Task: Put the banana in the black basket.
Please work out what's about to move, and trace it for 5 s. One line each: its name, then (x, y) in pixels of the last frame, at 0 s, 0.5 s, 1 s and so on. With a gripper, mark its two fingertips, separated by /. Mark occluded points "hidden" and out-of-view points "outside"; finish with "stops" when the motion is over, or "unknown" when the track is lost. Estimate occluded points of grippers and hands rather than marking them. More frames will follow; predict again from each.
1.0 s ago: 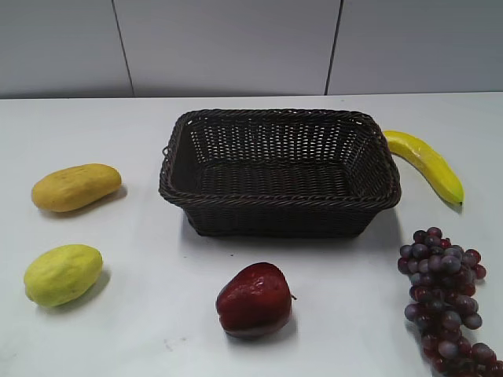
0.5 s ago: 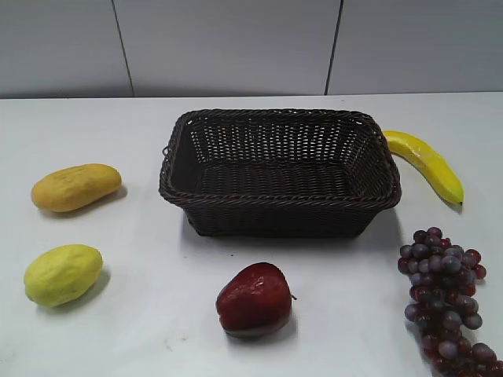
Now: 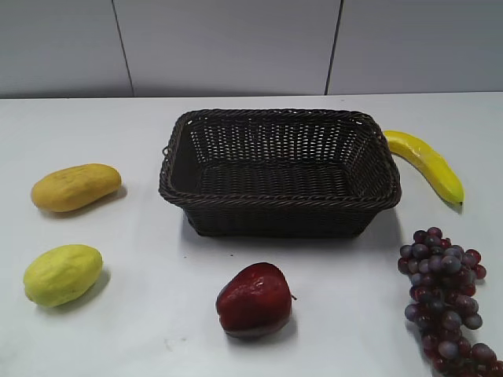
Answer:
yellow banana: (428, 163) (428, 163) (428, 163) (428, 163) (427, 163) (427, 156) (423, 129) (377, 130) (331, 130) (298, 143) (286, 157)
robot's right gripper: outside outside (452, 97)/(492, 88) (418, 138)/(451, 128) (411, 168)/(441, 158) (416, 167)/(433, 162) (441, 118)/(460, 112) (402, 77)/(421, 66) (313, 101)/(323, 82) (291, 156)/(297, 138) (283, 172)/(289, 155)

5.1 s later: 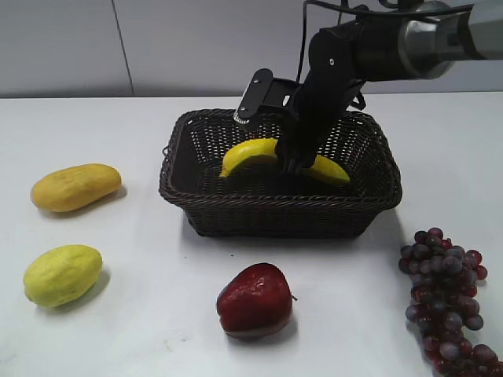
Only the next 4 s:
yellow banana: (284, 159) (288, 173) stops
robot's right gripper: (282, 168)/(288, 152) (284, 152)/(298, 122) (357, 96)/(384, 74) (456, 114)/(496, 108) (498, 156)/outside outside outside outside outside

